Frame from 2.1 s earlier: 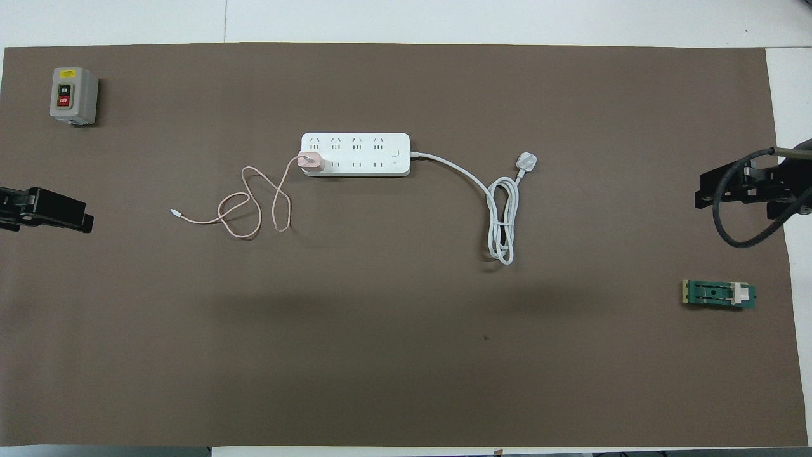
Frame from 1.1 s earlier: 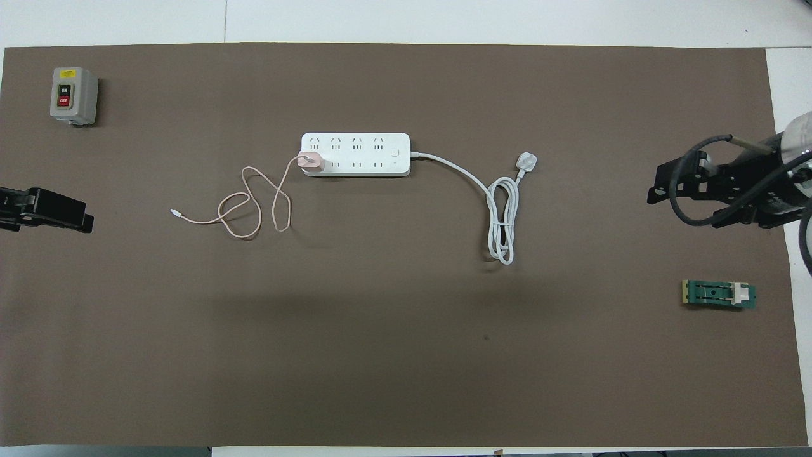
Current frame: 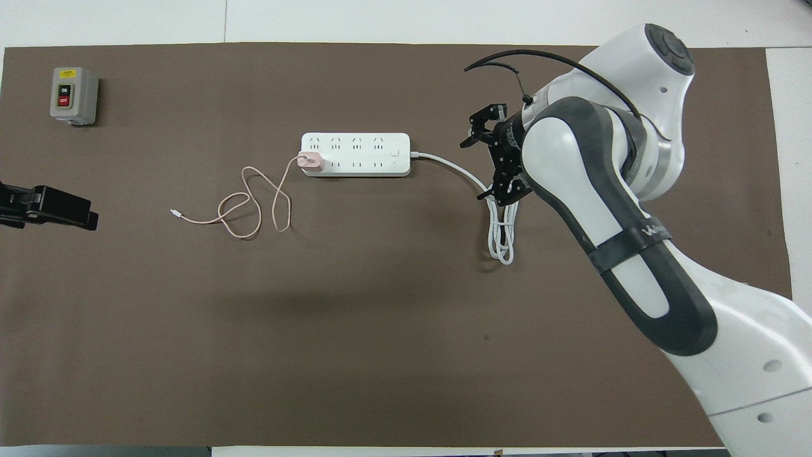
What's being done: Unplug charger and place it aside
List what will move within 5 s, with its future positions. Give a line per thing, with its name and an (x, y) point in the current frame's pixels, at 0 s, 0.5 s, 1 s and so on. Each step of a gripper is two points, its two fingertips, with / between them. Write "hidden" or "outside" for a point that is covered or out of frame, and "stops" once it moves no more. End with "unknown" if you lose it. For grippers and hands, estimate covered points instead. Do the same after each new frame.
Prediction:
robot's left gripper: (91, 219)/(22, 219) (99, 197)/(33, 224) (158, 182)/(119, 236) (212, 141)/(199, 192) (254, 106)/(247, 155) (290, 120)/(283, 167) (296, 130)/(289, 175) (275, 121)/(270, 167) (282, 116)/(278, 161) (307, 133)/(302, 177) (309, 142)/(305, 183)
robot's right gripper: (474, 192)/(460, 146) (429, 179)/(426, 135) (404, 171)/(400, 128) (405, 168)/(400, 126) (401, 173)/(397, 131) (400, 165)/(397, 123) (391, 169)/(388, 127) (387, 175)/(384, 133) (392, 174)/(389, 132) (414, 167)/(412, 125) (399, 168)/(395, 125)

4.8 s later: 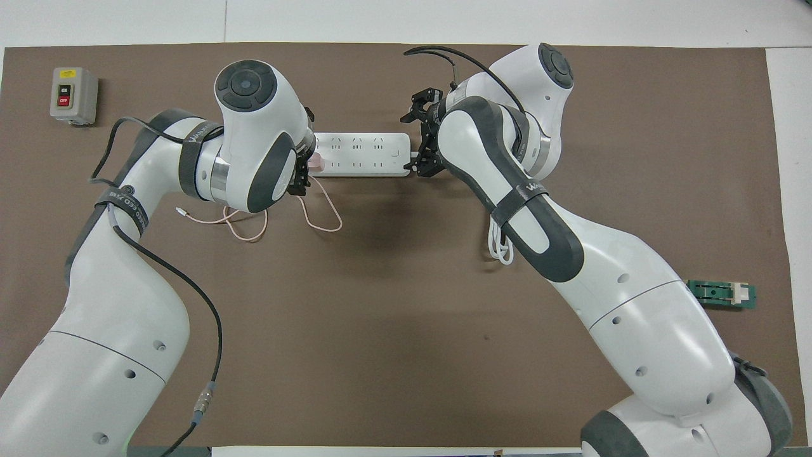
pink charger: (310, 160) (310, 160) (310, 160) (310, 160) (310, 160) (310, 160) (310, 160) (309, 160) (298, 160) (246, 156) (187, 178)
robot's left gripper: (309, 139)/(304, 182) (311, 148)/(308, 183) (311, 156)/(310, 171) (311, 156)/(310, 171) (311, 156)/(310, 171) (311, 156)/(310, 171) (311, 156)/(310, 171) (311, 156)/(310, 171) (299, 156)/(297, 171) (262, 152)/(257, 167) (207, 178)/(192, 186)
robot's right gripper: (408, 165)/(404, 122) (376, 179)/(372, 136) (373, 181)/(368, 138) (381, 176)/(374, 134) (391, 175)/(384, 132) (392, 173)/(389, 131) (391, 173)/(389, 133) (391, 173)/(389, 133) (392, 173)/(389, 133) (392, 173)/(389, 133) (396, 158)/(392, 113)

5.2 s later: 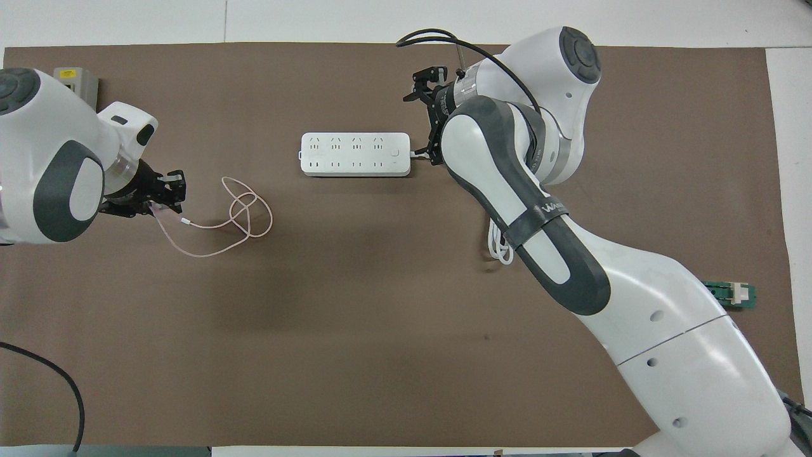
pink charger: (155, 204) (149, 244) (155, 265) (154, 274) stops
robot's left gripper: (178, 206)/(162, 211) (178, 252)/(162, 255) (169, 262)/(141, 266) (132, 249)/(82, 257) (82, 219)/(22, 229) (28, 223)/outside (41, 228)/outside (63, 228)/outside (68, 232)/outside stops
robot's right gripper: (418, 149)/(408, 101) (503, 143)/(473, 99) (611, 140)/(561, 113) (654, 142)/(598, 119) (666, 142)/(607, 124) (706, 163)/(642, 154) (732, 192)/(664, 185) (737, 206)/(669, 200) (747, 200)/(680, 196) (758, 198)/(691, 192) (766, 203)/(699, 196)

